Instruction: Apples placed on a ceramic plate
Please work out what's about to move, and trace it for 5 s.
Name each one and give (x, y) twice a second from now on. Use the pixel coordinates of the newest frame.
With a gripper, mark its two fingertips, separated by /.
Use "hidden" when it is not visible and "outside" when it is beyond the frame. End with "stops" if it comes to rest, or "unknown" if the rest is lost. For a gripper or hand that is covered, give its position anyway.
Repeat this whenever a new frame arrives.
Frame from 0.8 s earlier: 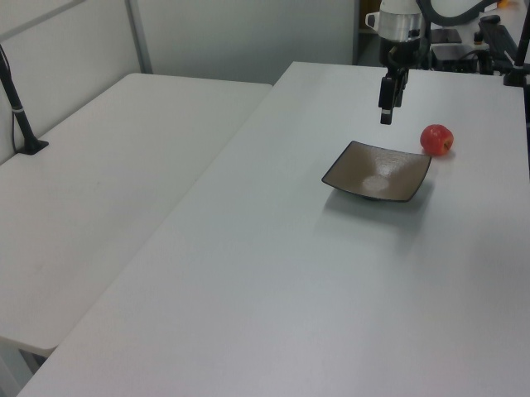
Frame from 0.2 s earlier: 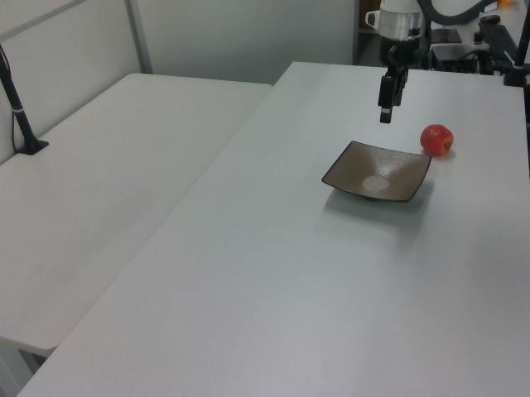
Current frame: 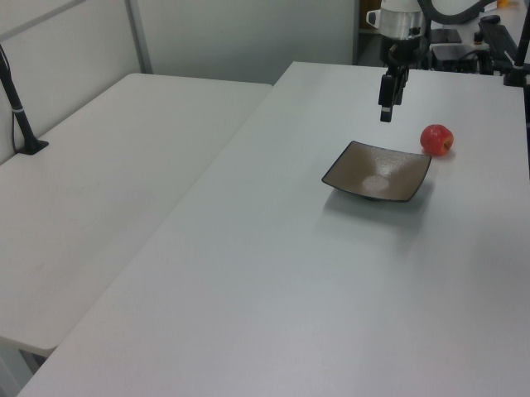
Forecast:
red apple: (436, 140) (436, 140) (436, 140) (436, 140) (441, 138) (441, 138) (429, 126) (400, 131) (383, 149) (383, 168) (379, 171)
gripper: (395, 105)/(386, 121) (412, 90)/(397, 103) (438, 92)/(420, 105) (448, 111)/(432, 126) (449, 124)/(432, 141) (444, 130)/(432, 143) (434, 117)/(421, 128) (399, 114)/(384, 123) (394, 138)/(378, 148) (397, 135)/(377, 148) (400, 133)/(380, 147)

